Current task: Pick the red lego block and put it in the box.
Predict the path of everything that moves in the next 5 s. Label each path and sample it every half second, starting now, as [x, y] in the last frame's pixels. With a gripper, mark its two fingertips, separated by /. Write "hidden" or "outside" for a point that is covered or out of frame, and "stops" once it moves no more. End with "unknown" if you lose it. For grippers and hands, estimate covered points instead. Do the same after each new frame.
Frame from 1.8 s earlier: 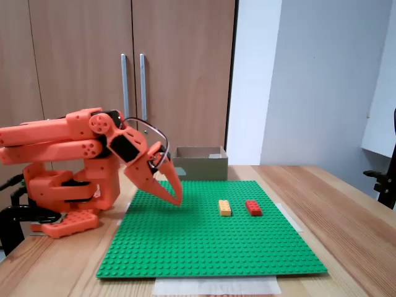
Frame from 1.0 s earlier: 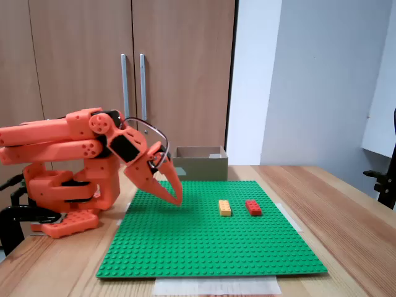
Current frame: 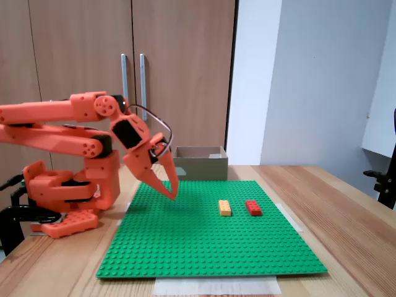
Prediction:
gripper: [175, 198]/[175, 198] [177, 185]/[181, 182] [181, 177]/[194, 172] [197, 178]/[214, 171] [217, 175]/[236, 168] [235, 176]/[254, 170] [238, 190]/[261, 184] [244, 200]/[264, 196] [244, 207]/[264, 204] [244, 210]/[264, 208] [241, 211]/[261, 210]

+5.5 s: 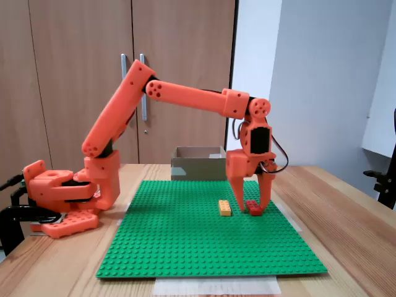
red lego block: [254, 207] [255, 207] [257, 201] [259, 167] [232, 121] [205, 112] [197, 135] [201, 151] hidden hidden hidden
gripper: [244, 212]/[260, 211] [248, 211]/[257, 209] [247, 210]/[254, 209] [259, 175]/[265, 172] [233, 118]/[237, 114] [197, 115]/[200, 111] [189, 139]/[193, 136] [199, 152]/[202, 150] [197, 166]/[200, 164] [198, 170]/[201, 168] [193, 171]/[196, 169]

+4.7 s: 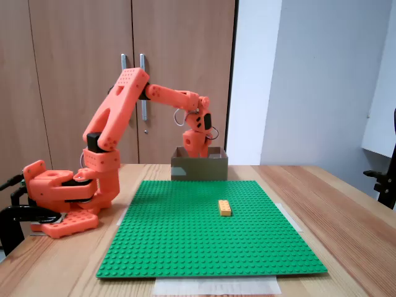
gripper: [197, 170]/[200, 168] [192, 171]/[198, 168] [200, 152]/[205, 148] [198, 127]/[202, 123] [212, 111]/[213, 110] [220, 113]/[220, 113] [202, 155]/[202, 155] [190, 197]/[190, 197] [188, 203]/[188, 203] stops

